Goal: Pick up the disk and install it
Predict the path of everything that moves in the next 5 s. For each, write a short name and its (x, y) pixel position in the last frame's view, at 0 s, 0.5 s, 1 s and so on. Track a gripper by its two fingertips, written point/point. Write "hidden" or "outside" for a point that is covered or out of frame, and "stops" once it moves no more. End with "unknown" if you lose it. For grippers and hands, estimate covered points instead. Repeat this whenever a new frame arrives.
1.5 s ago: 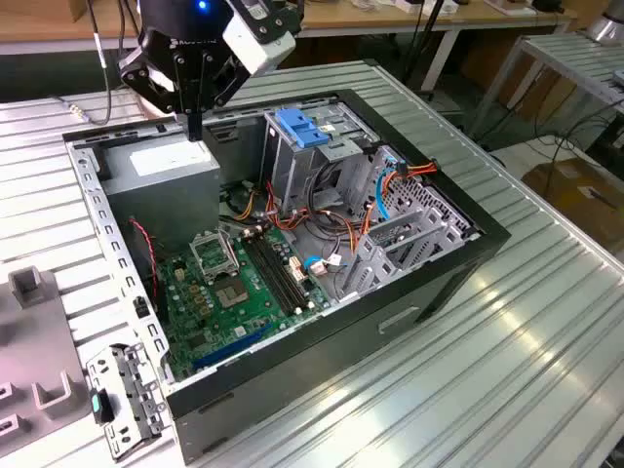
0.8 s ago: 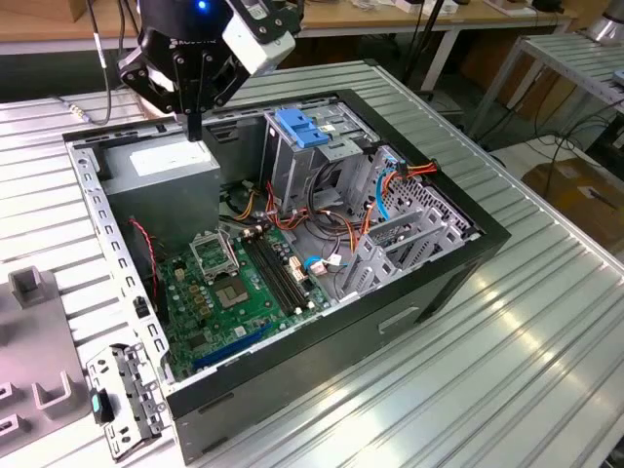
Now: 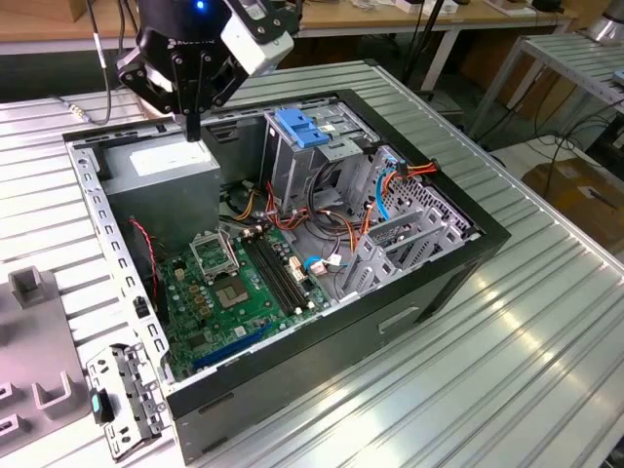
gripper: (196, 139)/(196, 139) (195, 139)/(194, 140) (194, 140)/(193, 140) (193, 140)/(193, 140) (192, 140)/(192, 140) (191, 140)/(191, 140) (190, 141)/(190, 141) (187, 141)/(186, 141) stops

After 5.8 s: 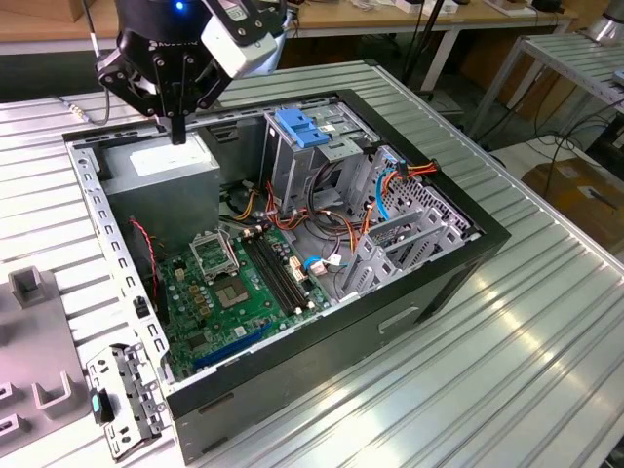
gripper: (182, 142)/(182, 142) (181, 143)/(180, 143) (179, 143)/(179, 143) (178, 143)/(178, 143) (177, 143)/(177, 144) (176, 144)/(175, 144) (175, 144)/(174, 144) (172, 145)/(171, 145) (169, 145)/(169, 145) (167, 146)/(166, 146) (164, 147)/(164, 147)

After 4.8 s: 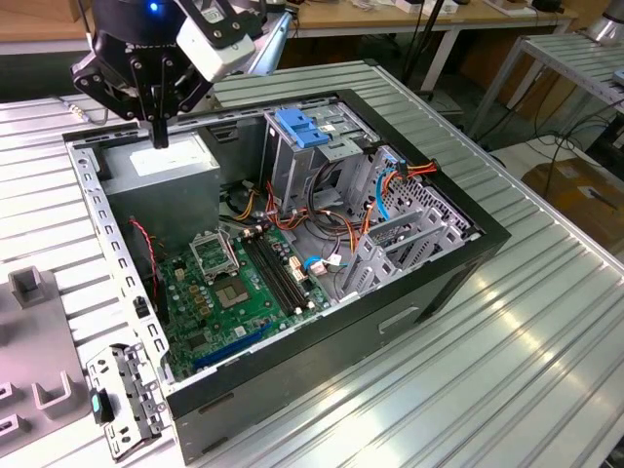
gripper: (165, 146)/(165, 146) (163, 147)/(162, 147) (161, 147)/(160, 147) (159, 148)/(158, 148) (157, 148)/(156, 148) (155, 149)/(154, 149) (153, 149)/(152, 149) (150, 150)/(150, 150) (148, 150)/(148, 150) stops

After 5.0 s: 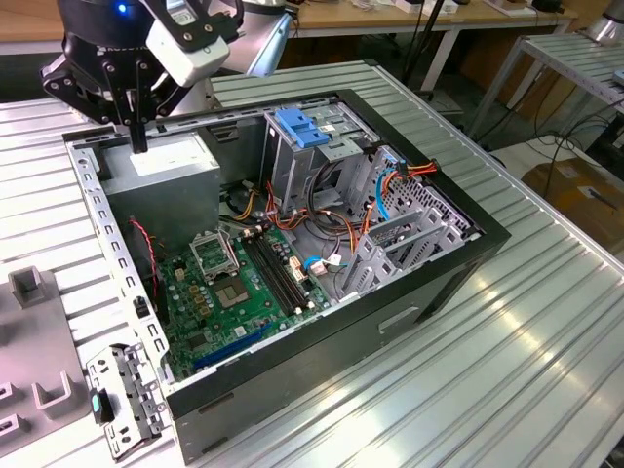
gripper: (144, 151)/(144, 151) (142, 152)/(142, 152) (139, 152)/(139, 153) (137, 153)/(137, 153) (136, 153)/(135, 153) (136, 153)/(135, 153) (134, 154)/(134, 154) (130, 154)/(130, 155) (126, 155)/(125, 155) (120, 157)/(120, 157) (110, 159)/(109, 159)

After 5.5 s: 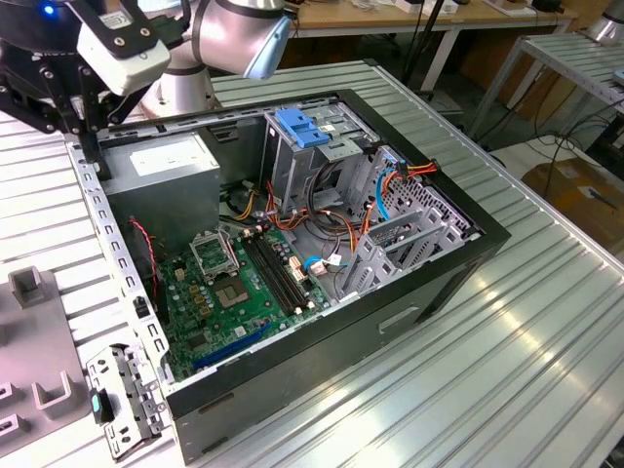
gripper: (98, 161)/(98, 161) (90, 163)/(90, 163) (79, 165)/(79, 165) (68, 167)/(68, 168) (54, 171)/(53, 171) (37, 175)/(36, 175) (19, 179)/(18, 179) (4, 182)/(3, 182) outside outside outside

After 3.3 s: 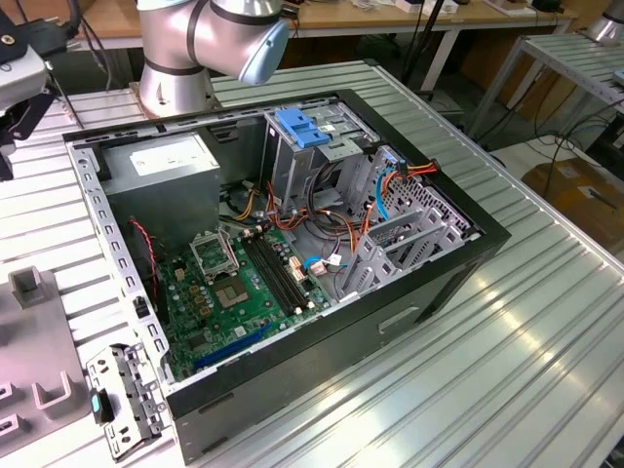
gripper: (10, 181)/(9, 181) outside outside outside outside outside outside outside outside outside outside

